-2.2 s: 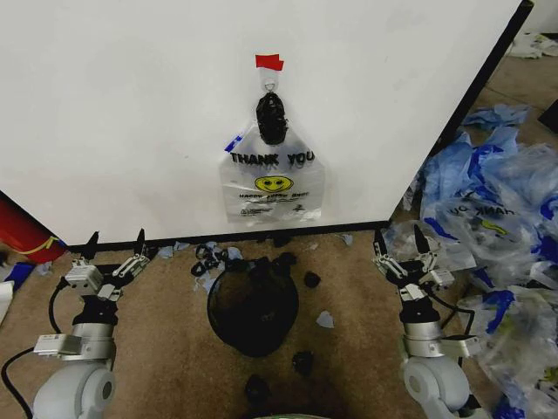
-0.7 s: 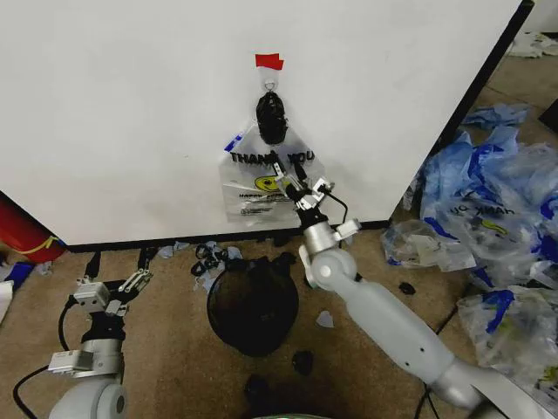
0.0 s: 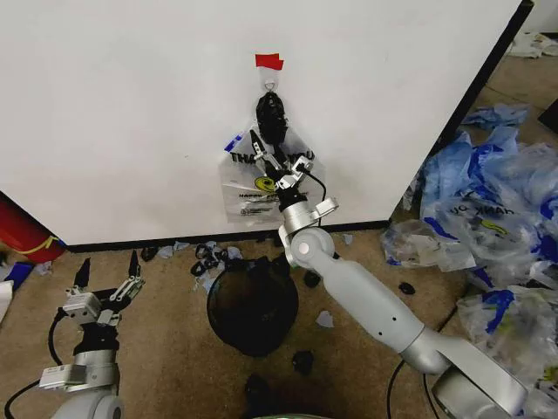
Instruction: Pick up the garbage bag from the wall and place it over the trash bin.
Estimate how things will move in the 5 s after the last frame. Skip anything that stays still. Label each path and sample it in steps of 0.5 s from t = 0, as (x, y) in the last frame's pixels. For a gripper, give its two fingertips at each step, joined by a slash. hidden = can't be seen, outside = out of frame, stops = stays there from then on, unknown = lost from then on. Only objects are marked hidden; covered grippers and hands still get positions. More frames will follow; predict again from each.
clear smiley garbage bag with blue handles: (273, 176) (273, 176) (273, 176) (273, 176) (273, 176) (274, 177) (274, 180) (273, 182) (274, 184) (277, 178) (283, 188)
robot's left gripper: (87, 259)/(131, 252) (95, 261)/(138, 254) (96, 262)/(138, 254) (95, 264)/(137, 256) (92, 268)/(134, 259) (93, 263)/(135, 255) (95, 260)/(137, 252) (99, 256)/(140, 248) (103, 251)/(144, 245) (106, 249)/(147, 244) (109, 244)/(149, 240)
robot's right gripper: (273, 140)/(256, 131) (277, 132)/(260, 122) (272, 128)/(258, 120) (268, 127)/(264, 125) (268, 124)/(268, 124) (278, 137)/(278, 137) (273, 152)/(273, 152) (273, 166)/(273, 166) (278, 184)/(278, 184) (290, 209)/(290, 209) (304, 229)/(304, 229)

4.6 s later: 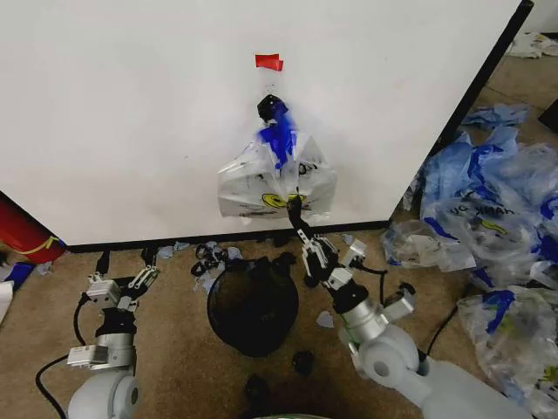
clear smiley garbage bag with blue handles: (277, 177) (284, 190) (279, 195) (277, 199) (283, 198) (289, 206) (295, 213) (295, 217) (295, 219) (293, 210) (289, 198)
robot's left gripper: (107, 248)/(148, 243) (109, 244)/(149, 239) (108, 241)/(149, 237) (108, 241)/(148, 237) (111, 243)/(152, 240) (114, 244)/(154, 240) (110, 242)/(150, 239) (109, 241)/(149, 238) (111, 242)/(151, 238) (115, 241)/(155, 238) (123, 236)/(163, 233)
robot's right gripper: (294, 214)/(294, 214) (305, 234)/(305, 234) (310, 253)/(309, 254) (313, 268)/(313, 268) (318, 283)/(318, 283) (324, 300)/(324, 300) (329, 327)/(329, 327) (326, 352)/(326, 352) (325, 365)/(325, 365) (329, 309)/(329, 309) (312, 268)/(312, 268)

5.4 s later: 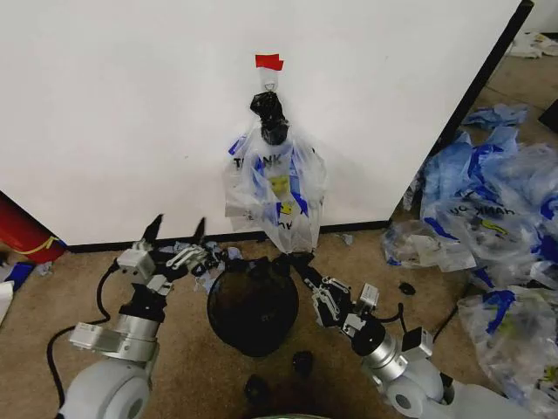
clear smiley garbage bag with blue handles: (282, 196) (278, 195) (272, 195) stops
robot's left gripper: (166, 214)/(206, 218) (222, 201)/(261, 217) (219, 188)/(254, 196) (233, 189)/(261, 185) (224, 193)/(251, 188) (249, 212)/(277, 210) (250, 213)/(278, 211) (244, 222)/(272, 221) (246, 222)/(268, 221) (250, 223)/(256, 223) (242, 217)/(242, 217)
robot's right gripper: (299, 264)/(299, 264) (286, 270)/(286, 270) (255, 275)/(255, 275) (247, 273)/(247, 273) (252, 272)/(252, 272) (259, 270)/(259, 270) (263, 268)/(263, 268) stops

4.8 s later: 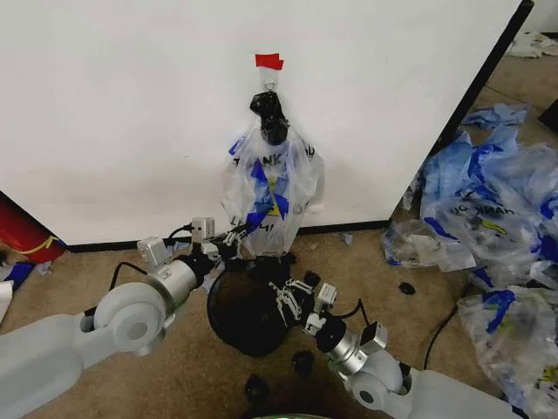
robot's left gripper: (250, 223)/(250, 223) (229, 207)/(229, 207) (223, 188)/(223, 188) (225, 191)/(225, 191) (227, 195)/(227, 195) (232, 196)/(232, 196) stops
robot's right gripper: (263, 268)/(263, 268) (266, 263)/(266, 263) (282, 260)/(282, 260) (298, 262)/(298, 262) (321, 259)/(310, 273) (347, 199)/(317, 221) (332, 190)/(299, 208) (298, 192)/(266, 207) (298, 195)/(272, 206) (302, 200)/(287, 206) (298, 206)/(298, 206)

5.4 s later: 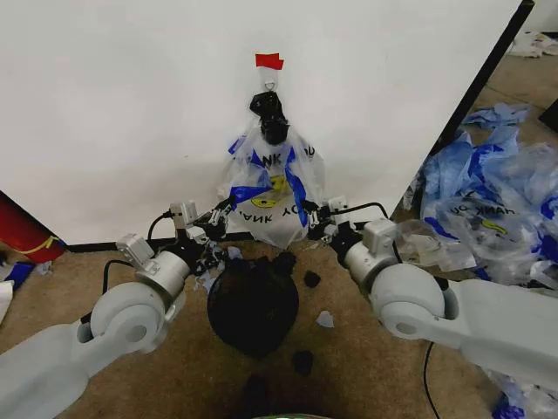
clear smiley garbage bag with blue handles: (273, 192) (276, 188) (278, 184) (280, 185) (276, 193) (276, 205) (273, 211) (273, 216) (273, 221) (271, 237) (269, 241)
robot's left gripper: (233, 197)/(233, 197) (232, 195)/(232, 195) (229, 194)/(230, 194) (229, 199)/(229, 199) (229, 202)/(229, 202) (228, 230)/(228, 230) (226, 241)/(226, 241) (225, 252)/(226, 252) (225, 258)/(225, 258) (224, 260)/(224, 260) (223, 250)/(223, 250)
robot's right gripper: (303, 200)/(303, 200) (315, 192)/(315, 192) (333, 184)/(333, 184) (334, 178)/(334, 178) (324, 191)/(324, 191) (319, 222)/(318, 222) (316, 234)/(316, 234) (312, 250)/(312, 250) (310, 262)/(310, 262) (309, 267)/(308, 268) (309, 248)/(309, 249)

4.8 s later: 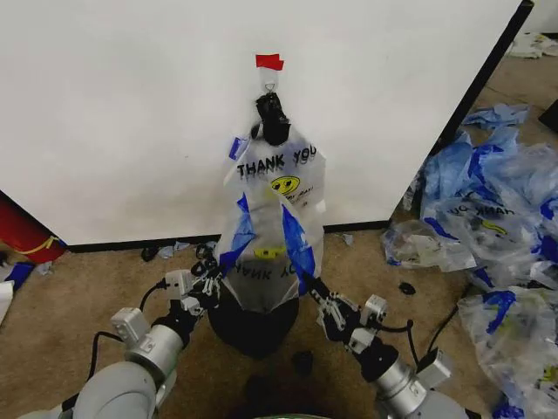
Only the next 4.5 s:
clear smiley garbage bag with blue handles: (269, 251) (269, 227) (266, 218) (260, 223) (258, 226) (253, 231) (251, 240) (251, 250) (248, 250) (243, 247)
robot's left gripper: (223, 265)/(224, 265) (222, 234)/(223, 234) (218, 209)/(218, 209) (207, 214)/(208, 214) (197, 201)/(197, 201) (194, 213)/(195, 213) (200, 234)/(200, 234) (200, 241)/(201, 241) (201, 228)/(201, 228) (191, 225)/(192, 225)
robot's right gripper: (307, 277)/(307, 277) (310, 227)/(310, 227) (313, 215)/(313, 215) (304, 221)/(303, 221) (305, 218)/(305, 218) (297, 228)/(297, 228) (279, 232)/(279, 232) (245, 231)/(245, 231) (221, 235)/(221, 235) (213, 232)/(213, 232)

